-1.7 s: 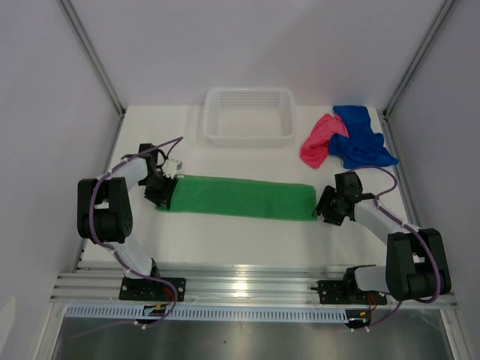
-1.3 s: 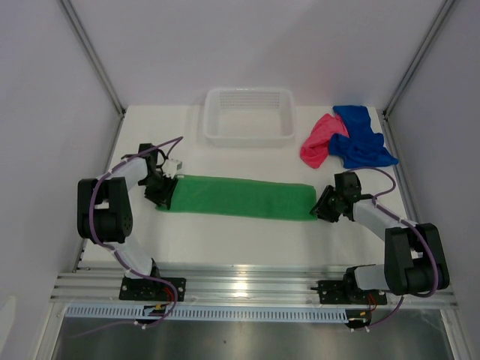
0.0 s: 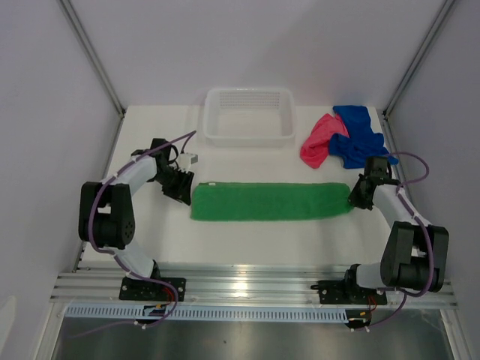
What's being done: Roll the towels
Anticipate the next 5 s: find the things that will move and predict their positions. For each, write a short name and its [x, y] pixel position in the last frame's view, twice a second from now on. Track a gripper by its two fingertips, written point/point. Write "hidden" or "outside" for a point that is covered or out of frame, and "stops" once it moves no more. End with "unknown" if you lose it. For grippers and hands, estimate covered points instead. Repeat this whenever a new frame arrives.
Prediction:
green towel: [271, 201] [257, 201] [240, 202] [232, 202] [230, 202] stops
robot's left gripper: [184, 201]/[190, 204] [187, 204]/[193, 205] [190, 206]/[195, 206] [192, 206]/[195, 206] [193, 206]/[195, 206] [193, 206]/[194, 206] [185, 201]/[190, 202] [194, 188]/[200, 190] [197, 193]/[203, 196] [200, 196]/[203, 197] [201, 195]/[203, 196]
robot's right gripper: [353, 204]/[353, 204] [301, 197]/[301, 197] [234, 203]/[234, 203] [211, 207]/[211, 207] [203, 205]/[203, 205] [197, 202]/[197, 202] [192, 212]/[201, 211] [215, 186]/[226, 184] [260, 212]/[270, 213] [260, 213]/[269, 215] [258, 215]/[268, 217]

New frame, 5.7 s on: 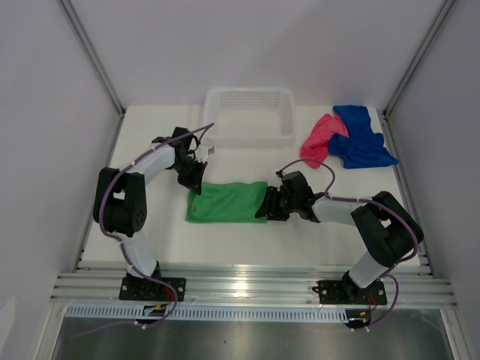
green towel: [227, 202] [227, 202] [224, 202] [221, 203] [218, 203] [217, 204] [216, 206] [214, 207] [209, 206] [205, 205] [205, 206]
robot's left gripper: [200, 194]/[200, 194] [195, 195]/[195, 195] [192, 195]/[192, 195] [191, 197]/[191, 197] [184, 204]/[184, 204] [183, 204]/[183, 204] [181, 201]/[181, 201] [180, 199]/[180, 199] [174, 195]/[174, 195] [168, 202]/[168, 202] [168, 202]/[168, 202]
robot's right gripper: [256, 216]/[264, 218] [256, 216]/[265, 217] [263, 197]/[272, 199] [260, 192]/[266, 194] [257, 193]/[264, 195] [250, 187]/[256, 189] [255, 195]/[255, 195] [255, 196]/[258, 198] [254, 195]/[259, 197] [248, 191]/[256, 194] [237, 187]/[245, 190]

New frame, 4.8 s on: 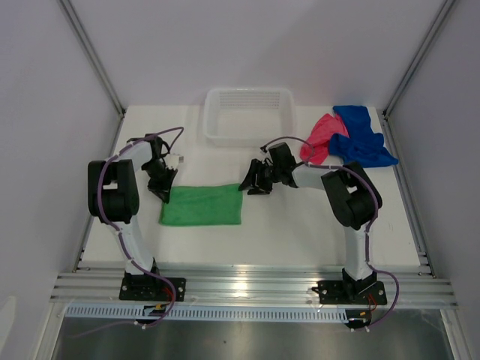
green towel: [202, 205] [212, 209] [222, 214] [231, 218] [233, 223] [233, 226] [233, 226] [238, 226] [251, 227] [254, 218] [254, 218]
robot's left gripper: [168, 202]/[168, 202] [168, 202]/[168, 202] [167, 198]/[173, 199] [183, 194]/[188, 196] [186, 199]/[192, 201] [177, 204]/[183, 206] [176, 204]/[182, 205] [180, 198]/[184, 199] [224, 180]/[228, 183] [233, 184]/[237, 187] [234, 186]/[237, 189]
robot's right gripper: [240, 189]/[248, 192] [239, 190]/[241, 191] [247, 197]/[247, 197] [272, 221]/[272, 221] [269, 224]/[282, 222] [230, 197]/[238, 188] [224, 195]/[228, 188] [234, 194]/[234, 194] [268, 196]/[268, 196] [267, 186]/[272, 185] [269, 185]/[274, 185]

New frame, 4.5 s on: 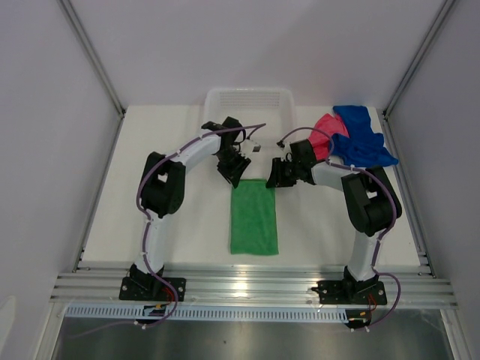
robot's left gripper: [233, 184]/[237, 187] [234, 186]/[237, 189] [237, 187]/[237, 187] [239, 182]/[239, 182] [237, 179]/[237, 179] [232, 176]/[236, 179] [222, 178]/[227, 182] [199, 188]/[205, 192] [200, 185]/[205, 189] [200, 186]/[205, 190] [201, 187]/[207, 193]
robot's right gripper: [267, 186]/[272, 185] [269, 185]/[273, 185] [270, 185]/[270, 185] [271, 179]/[271, 179] [274, 181]/[274, 181] [272, 176]/[277, 176] [258, 200]/[258, 200] [239, 233]/[239, 233] [237, 238]/[237, 238] [238, 244]/[238, 244] [233, 226]/[236, 224]

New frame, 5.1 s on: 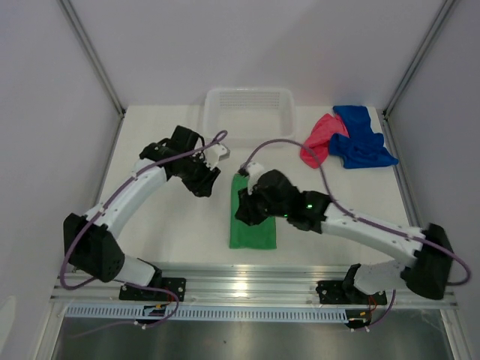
robot's left gripper: [205, 188]/[211, 195] [235, 230]/[232, 245] [236, 234]/[231, 249] [237, 239]/[233, 255] [238, 241]/[237, 243] [233, 239]/[233, 239] [235, 239]/[235, 239] [230, 240]/[230, 240] [235, 233]/[235, 233] stops
robot's right gripper: [237, 215]/[240, 213] [286, 207]/[293, 202] [285, 210]/[293, 204] [285, 210]/[293, 204] [283, 214]/[291, 207] [278, 244]/[280, 228] [269, 247]/[270, 231] [268, 249]/[268, 232] [265, 252]/[267, 234] [261, 248]/[265, 231] [259, 247]/[262, 236]

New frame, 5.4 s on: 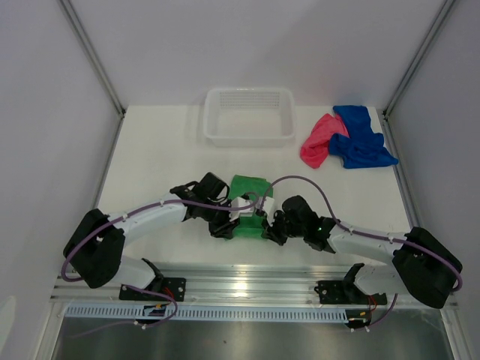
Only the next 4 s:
robot's left gripper: [232, 231]/[232, 237] [230, 230]/[231, 236] [229, 229]/[229, 229] [230, 224]/[230, 224] [230, 223]/[230, 224] [230, 222]/[230, 224] [229, 218]/[231, 223] [222, 204]/[226, 210] [229, 213]/[230, 214]
robot's right gripper: [262, 235]/[262, 235] [261, 235]/[261, 235] [261, 234]/[261, 234] [263, 231]/[266, 229] [268, 215]/[272, 213] [259, 225]/[259, 225] stops

